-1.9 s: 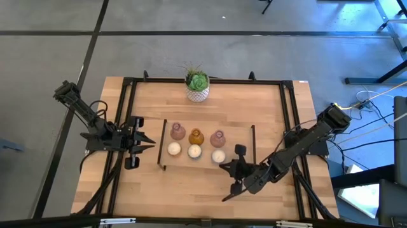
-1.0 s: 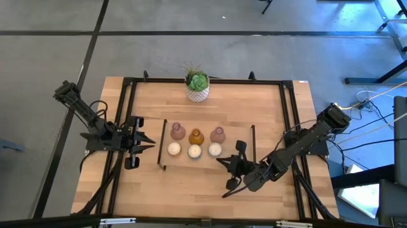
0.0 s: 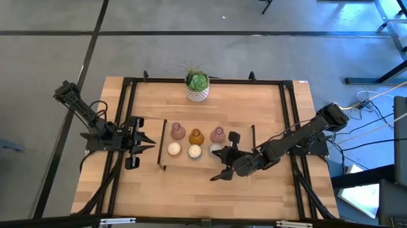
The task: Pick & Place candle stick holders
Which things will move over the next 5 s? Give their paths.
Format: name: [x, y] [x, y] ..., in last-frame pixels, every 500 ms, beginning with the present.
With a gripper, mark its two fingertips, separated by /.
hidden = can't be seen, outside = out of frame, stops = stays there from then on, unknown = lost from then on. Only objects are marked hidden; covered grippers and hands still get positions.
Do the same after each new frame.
robot's right gripper: [212, 152]/[212, 152] [214, 151]/[214, 151] [219, 149]/[219, 149] [218, 149]/[218, 149] [218, 153]/[218, 153] [218, 155]/[218, 155] [219, 156]/[219, 156] [218, 159]/[218, 159] [211, 144]/[211, 144] [235, 106]/[235, 106] [229, 105]/[229, 105]

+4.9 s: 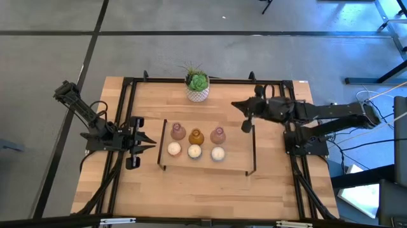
robot's right gripper: [231, 104]/[231, 104] [218, 114]/[218, 114] [216, 121]/[216, 121] [216, 125]/[216, 125] [216, 128]/[216, 128] [215, 128]/[215, 128] [214, 120]/[214, 120] [215, 113]/[215, 113] [206, 125]/[206, 125] [208, 129]/[208, 129] [211, 133]/[211, 133]

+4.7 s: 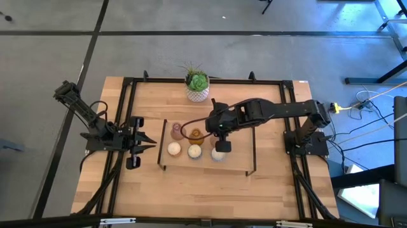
robot's right gripper: [210, 131]/[210, 131] [212, 133]/[212, 133] [209, 131]/[209, 131] [209, 151]/[209, 151] [220, 159]/[220, 159] [213, 167]/[213, 167] [225, 165]/[225, 165] [252, 151]/[252, 151] [252, 132]/[252, 132] [249, 129]/[249, 129] [251, 129]/[251, 129]

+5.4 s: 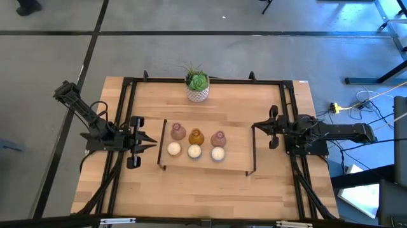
robot's left gripper: [157, 143]/[157, 145] [157, 143]/[157, 145] [157, 143]/[157, 145] [157, 141]/[157, 143] [157, 149]/[157, 149] [141, 138]/[141, 139] [151, 135]/[151, 135] [153, 144]/[153, 144] [159, 134]/[159, 134] [161, 128]/[161, 128] [161, 127]/[161, 127]

